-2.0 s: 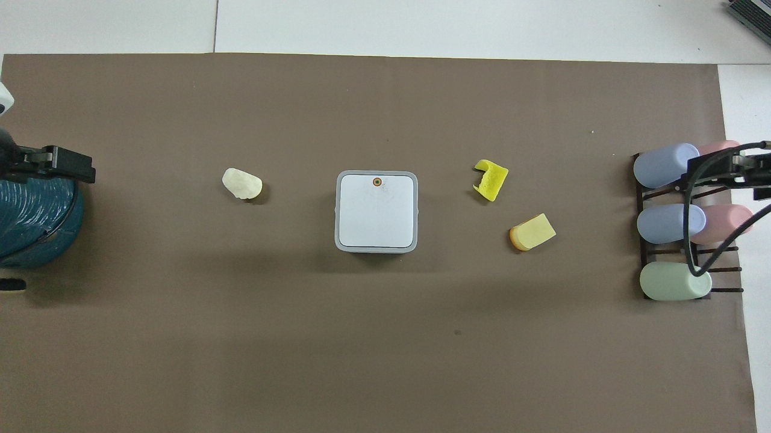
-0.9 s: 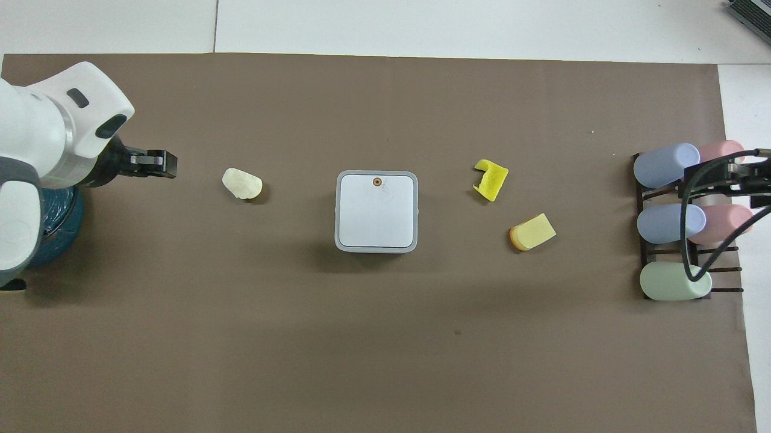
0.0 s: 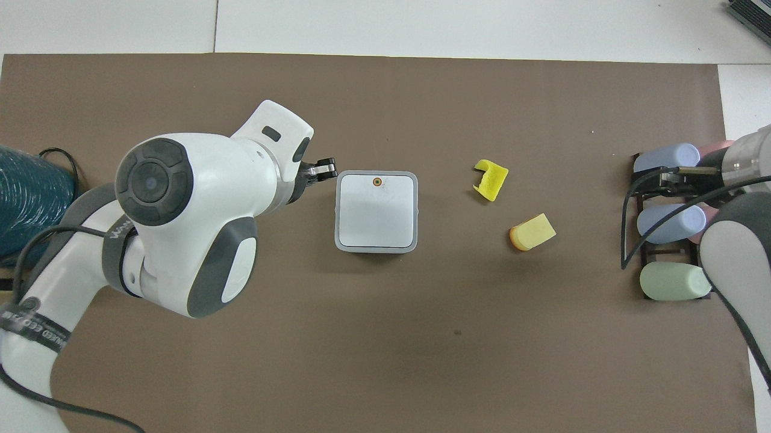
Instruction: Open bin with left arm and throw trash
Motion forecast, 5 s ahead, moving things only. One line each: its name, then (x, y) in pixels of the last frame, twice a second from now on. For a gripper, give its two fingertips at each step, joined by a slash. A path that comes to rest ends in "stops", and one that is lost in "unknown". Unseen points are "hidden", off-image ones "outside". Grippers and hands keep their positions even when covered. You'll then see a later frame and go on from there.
white bin lid: (377, 212) (377, 212) (377, 212) (377, 212) (377, 212) (376, 234) stops
yellow food wedge with orange end: (532, 232) (532, 232) (532, 232) (532, 231) (538, 219) (529, 206) (436, 192) (382, 190) (362, 199) stops
robot's left gripper: (314, 173)/(313, 173) (354, 170)/(353, 170) (372, 172)/(372, 172) (375, 174)/(375, 174) (375, 172)/(375, 172) (317, 137)/(314, 139) (270, 137)/(252, 145) (256, 151)/(215, 163) (248, 159)/(210, 168) (249, 175)/(236, 177) (253, 171)/(248, 172)
robot's right gripper: (691, 196)/(635, 190) (597, 208)/(551, 207) (563, 230)/(522, 231) (540, 233)/(525, 233) (541, 221)/(536, 221) (539, 206)/(534, 204) (448, 191)/(443, 188) (392, 189)/(388, 187) (391, 205)/(370, 193) (448, 193)/(403, 179) (536, 161)/(493, 162)

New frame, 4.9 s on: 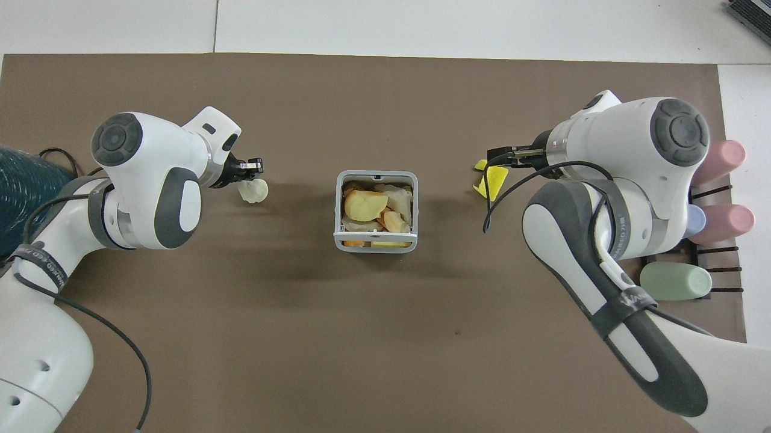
pale cream food chunk: (252, 189) (296, 166) (361, 195) (364, 220) (365, 229) stops
yellow and green sponge scrap: (490, 179) (490, 179) (494, 178) (511, 175) (446, 184) (395, 195) stops
robot's left gripper: (253, 175)/(247, 176) (293, 150)/(288, 152) (366, 178)/(356, 181) (372, 167)/(330, 181) (246, 138)/(203, 151) (136, 147)/(84, 154) (90, 177)/(28, 178) (89, 180)/(20, 182) stops
robot's right gripper: (536, 160)/(492, 160) (507, 173)/(472, 176) (497, 170)/(492, 170) (538, 157)/(537, 157) (448, 170)/(447, 170) (404, 193)/(394, 187) (406, 201)/(371, 181) (488, 163)/(439, 147) (627, 154)/(568, 146) (727, 197)/(659, 191) (735, 200)/(667, 193)

